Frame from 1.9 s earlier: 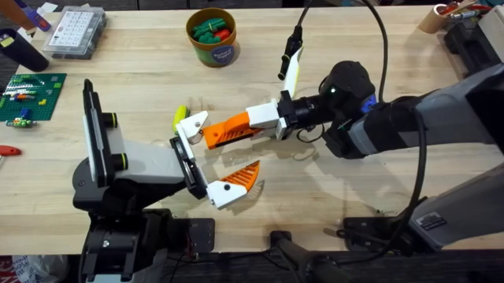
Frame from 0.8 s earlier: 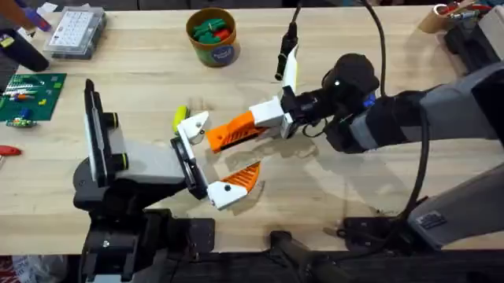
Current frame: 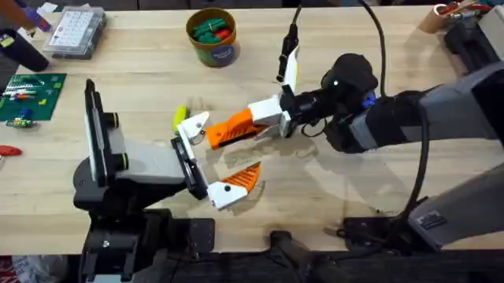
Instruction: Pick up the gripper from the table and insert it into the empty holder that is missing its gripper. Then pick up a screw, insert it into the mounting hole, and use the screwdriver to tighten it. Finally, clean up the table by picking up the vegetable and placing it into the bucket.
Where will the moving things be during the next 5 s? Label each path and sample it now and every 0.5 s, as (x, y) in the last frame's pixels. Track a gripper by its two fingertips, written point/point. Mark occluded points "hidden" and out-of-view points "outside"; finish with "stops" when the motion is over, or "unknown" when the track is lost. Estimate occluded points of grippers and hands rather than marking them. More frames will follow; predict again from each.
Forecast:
orange gripper finger: (226, 132) (225, 131) (223, 132) (222, 131) (220, 131) (217, 130) (216, 128) (214, 127) stops
robot's right gripper: (230, 129)/(230, 129) (229, 127)/(229, 127) (226, 130)/(226, 130) (226, 129)/(226, 129) (224, 128)/(224, 128) (218, 126)/(218, 126) (217, 124)/(217, 124) (214, 120)/(214, 120) (210, 121)/(210, 121) stops

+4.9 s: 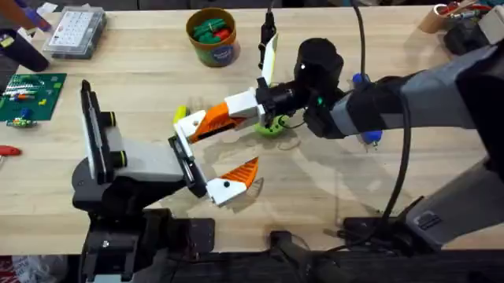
robot's right gripper: (208, 122)/(208, 122) (208, 122)/(208, 122) (199, 115)/(210, 133) (212, 93)/(220, 113) (233, 98)/(239, 119) (231, 107)/(237, 126) (226, 122)/(229, 131) (228, 126)/(228, 126) stops

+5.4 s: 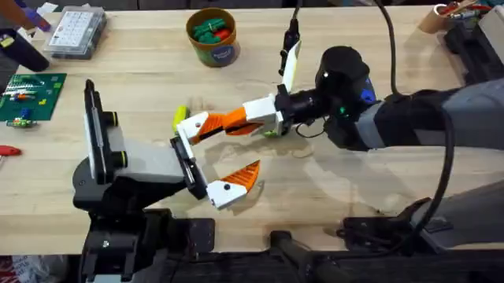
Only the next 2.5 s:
robot's right gripper: (225, 126)/(225, 126) (225, 126)/(225, 126) (220, 114)/(229, 132) (231, 98)/(242, 118) (281, 100)/(295, 112) (313, 126)/(340, 116)

